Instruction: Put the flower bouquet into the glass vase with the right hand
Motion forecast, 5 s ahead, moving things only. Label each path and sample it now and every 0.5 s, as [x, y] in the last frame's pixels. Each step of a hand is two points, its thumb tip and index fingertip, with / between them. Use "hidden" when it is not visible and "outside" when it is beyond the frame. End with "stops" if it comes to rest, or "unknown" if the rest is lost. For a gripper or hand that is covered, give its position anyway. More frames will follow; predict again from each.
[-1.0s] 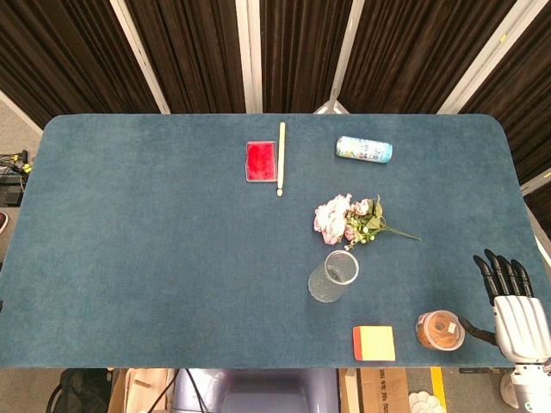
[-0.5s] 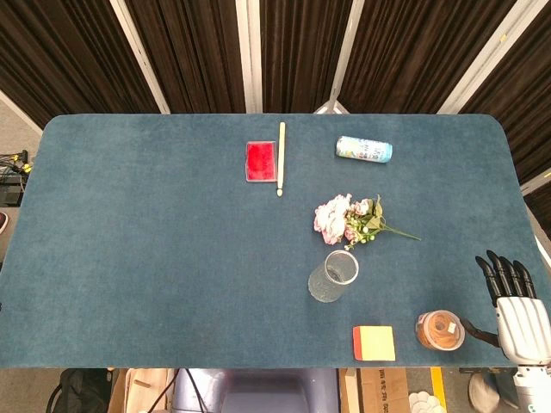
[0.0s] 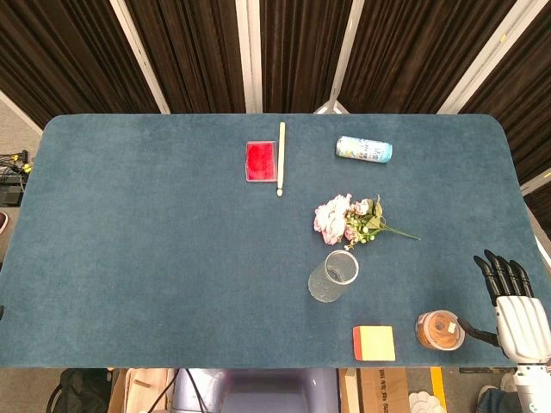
pink flower bouquet: [353, 221] [353, 221] [353, 221] [353, 221] [353, 221] [353, 221] [352, 221] [355, 204] [413, 159] [444, 162] [418, 194]
right robot hand: [458, 319]/[474, 256] [436, 295]/[444, 230] [399, 264]/[404, 205] [369, 249]/[371, 195] [353, 243]/[352, 190] [342, 239]/[341, 192] [343, 235]/[344, 200] [353, 217]/[356, 186] [417, 179]/[427, 157] [435, 184]/[452, 160] [411, 217]/[426, 189]

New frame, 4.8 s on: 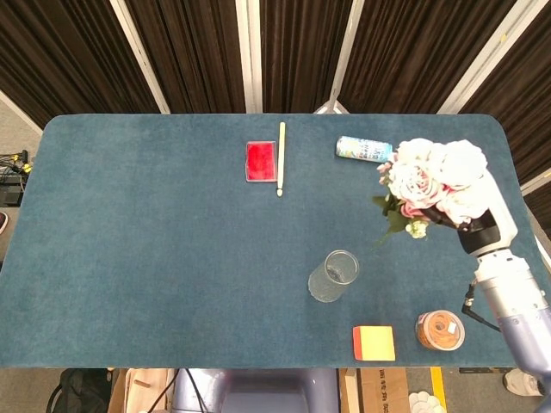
pink flower bouquet: [430, 187] [400, 204] [372, 220] [354, 236] [339, 249] [335, 257] stops
right robot hand: [423, 211]/[437, 182] [395, 226]/[408, 198] [368, 240]/[381, 213] [351, 254]/[363, 227] [337, 268]/[347, 238] [342, 276]/[338, 219] [369, 279]/[371, 203] [426, 269]/[449, 195] [456, 295]/[472, 231] [449, 324]/[453, 264] [462, 309]/[480, 250]

